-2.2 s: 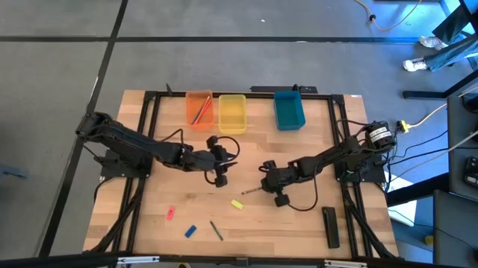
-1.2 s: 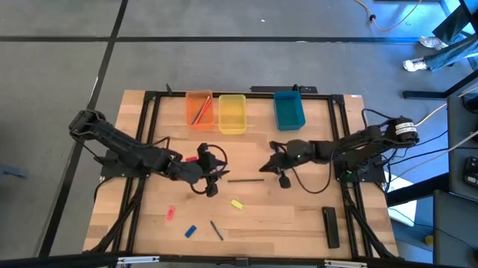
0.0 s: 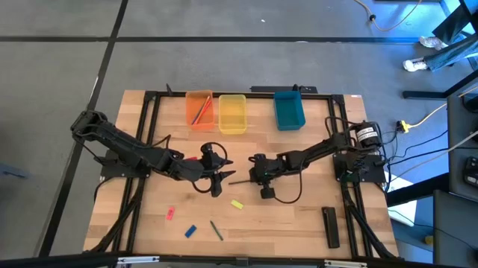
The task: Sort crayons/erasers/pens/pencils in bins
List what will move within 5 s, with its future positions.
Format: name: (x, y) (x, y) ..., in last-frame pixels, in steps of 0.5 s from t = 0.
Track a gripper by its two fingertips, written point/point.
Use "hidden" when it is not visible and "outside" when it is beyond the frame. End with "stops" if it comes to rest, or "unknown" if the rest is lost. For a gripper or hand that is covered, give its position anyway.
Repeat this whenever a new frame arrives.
dark pencil: (246, 181) (249, 175) (242, 166) (240, 167) (241, 167) (246, 168) (241, 179) (240, 181) hidden hidden hidden
robot's left gripper: (233, 163)/(235, 171) (223, 161)/(226, 170) (229, 153)/(232, 161) (218, 155)/(222, 162) (217, 152)/(222, 158) (211, 155)/(215, 161) (225, 160)/(228, 166) (239, 178)/(240, 185) (230, 179)/(231, 182) (233, 178)/(233, 178) (223, 132)/(223, 132)
robot's right gripper: (255, 181)/(255, 180) (260, 173)/(259, 173) (257, 162)/(257, 158) (254, 166)/(253, 161) (256, 164)/(256, 163) (254, 162)/(254, 162) (257, 164)/(257, 163) (258, 161)/(258, 158) (254, 151)/(254, 148) (252, 147)/(252, 144) (259, 141)/(260, 138)

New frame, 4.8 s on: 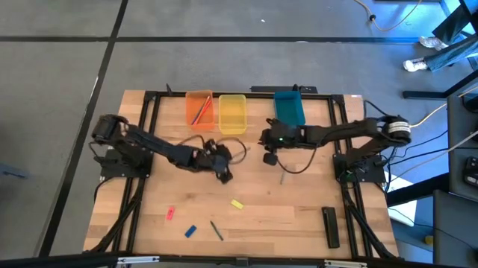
gray crayon: (283, 176) (283, 176) (283, 176) (283, 176) hidden hidden hidden hidden hidden hidden (249, 161)
robot's left gripper: (232, 158)/(232, 158) (205, 107)/(205, 107) (197, 111)/(197, 111) (196, 112)/(199, 113) (213, 111)/(217, 114) (228, 139)/(231, 143) (240, 157)/(242, 162) (251, 160)/(253, 166) (252, 164)/(253, 169) (253, 162)/(255, 167) (240, 148)/(243, 154)
robot's right gripper: (258, 143)/(259, 140) (259, 145)/(260, 142) (259, 147)/(260, 144) (259, 147)/(260, 144) (258, 155)/(258, 152) (265, 172)/(265, 169) (281, 180)/(279, 176) (288, 173)/(283, 166) (288, 175)/(284, 170) (279, 171)/(279, 170) (247, 159)/(246, 157)

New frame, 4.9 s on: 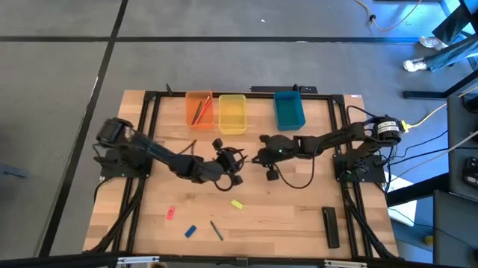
gray crayon: (249, 162) (247, 159) (245, 157) (243, 155) (246, 158) (249, 153) (251, 149) hidden hidden hidden hidden
robot's left gripper: (245, 150)/(247, 156) (238, 147)/(240, 153) (244, 154)/(244, 160) (245, 149)/(246, 155) (251, 157)/(251, 159) (251, 157)/(251, 158) (245, 134)/(245, 134) (222, 99)/(222, 99) (232, 110)/(232, 110) (231, 114)/(231, 114) (230, 116)/(231, 117)
robot's right gripper: (251, 162)/(251, 161) (245, 154)/(245, 152) (245, 156)/(245, 154) (245, 158)/(245, 155) (246, 164)/(246, 161) (246, 164)/(245, 162) (246, 145)/(249, 136) (246, 155)/(247, 148) stops

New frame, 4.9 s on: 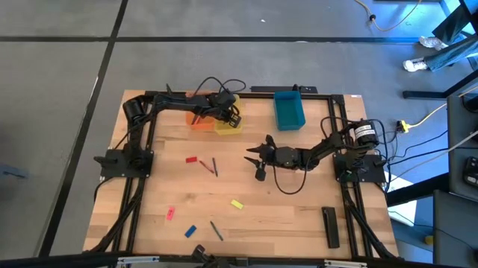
red crayon: (207, 167) (207, 167) (207, 167) hidden hidden hidden (197, 173) (193, 176) stops
robot's left gripper: (230, 116)/(231, 117) (238, 110)/(240, 112) (234, 135)/(236, 139) (218, 154)/(222, 155) (213, 161)/(217, 162) (214, 162)/(215, 163) (217, 158)/(217, 158) (232, 130)/(232, 130) (230, 101)/(230, 101) (230, 105)/(230, 105) (229, 108)/(231, 109)

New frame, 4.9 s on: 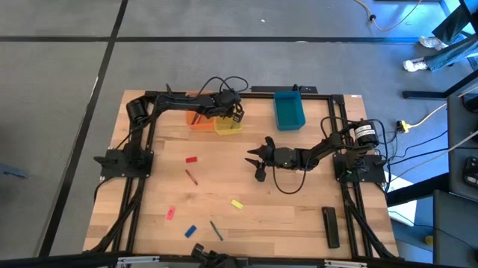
robot's left gripper: (229, 108)/(231, 109) (230, 112)/(233, 113) (227, 119)/(230, 121) (211, 161)/(214, 163) (201, 184)/(205, 186) (189, 177)/(191, 181) (198, 179)/(198, 181) (190, 176)/(189, 179) (196, 170)/(193, 176) (204, 166)/(201, 171) (203, 168)/(203, 169)

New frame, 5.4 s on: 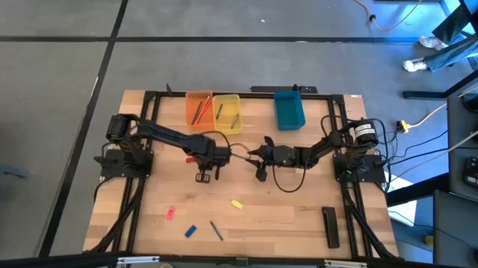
robot's left gripper: (208, 165)/(208, 166) (229, 114)/(229, 114) (228, 110)/(229, 110) (225, 113)/(228, 115) (226, 121)/(229, 124) (226, 173)/(226, 178) (227, 222)/(224, 227) (220, 229)/(217, 234) (216, 227)/(215, 230) (215, 206)/(215, 207) (221, 141)/(222, 141)

